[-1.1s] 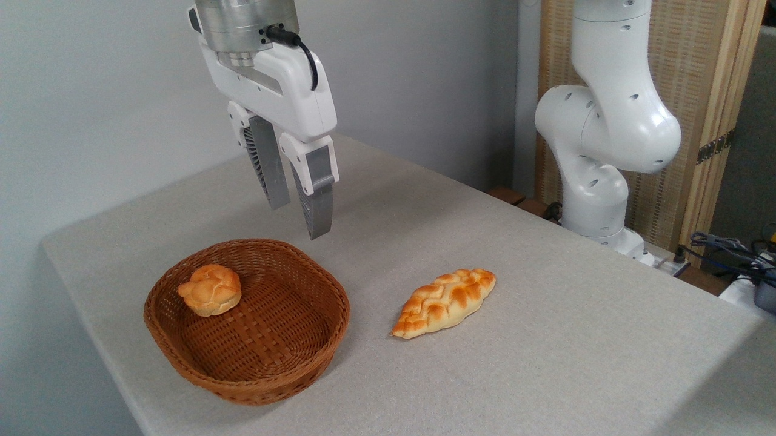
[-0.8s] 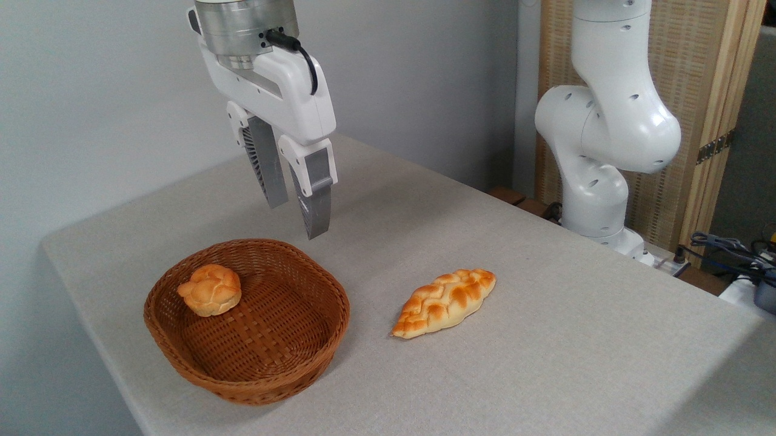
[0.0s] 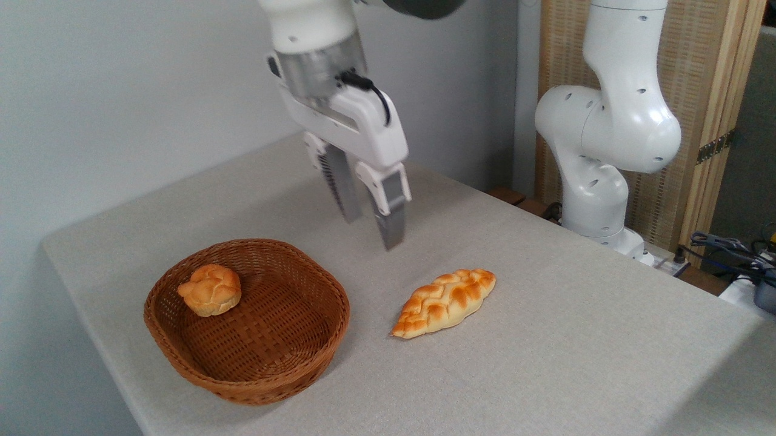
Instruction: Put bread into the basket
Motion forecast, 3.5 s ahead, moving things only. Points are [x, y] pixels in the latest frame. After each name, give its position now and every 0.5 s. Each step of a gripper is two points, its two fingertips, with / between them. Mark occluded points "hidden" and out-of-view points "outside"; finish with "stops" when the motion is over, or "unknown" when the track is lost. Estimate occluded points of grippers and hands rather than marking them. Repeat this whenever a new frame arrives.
long braided bread: [445, 303] [445, 303] [445, 303] [445, 302] [433, 281] [338, 284] [242, 291] [245, 317]
robot gripper: [393, 247]/[352, 219] [443, 292]/[409, 268] [462, 310]/[431, 285] [461, 317]/[435, 293] [443, 287]/[421, 266] [350, 291]/[333, 270] [258, 301]/[245, 279] [250, 308]/[230, 280]

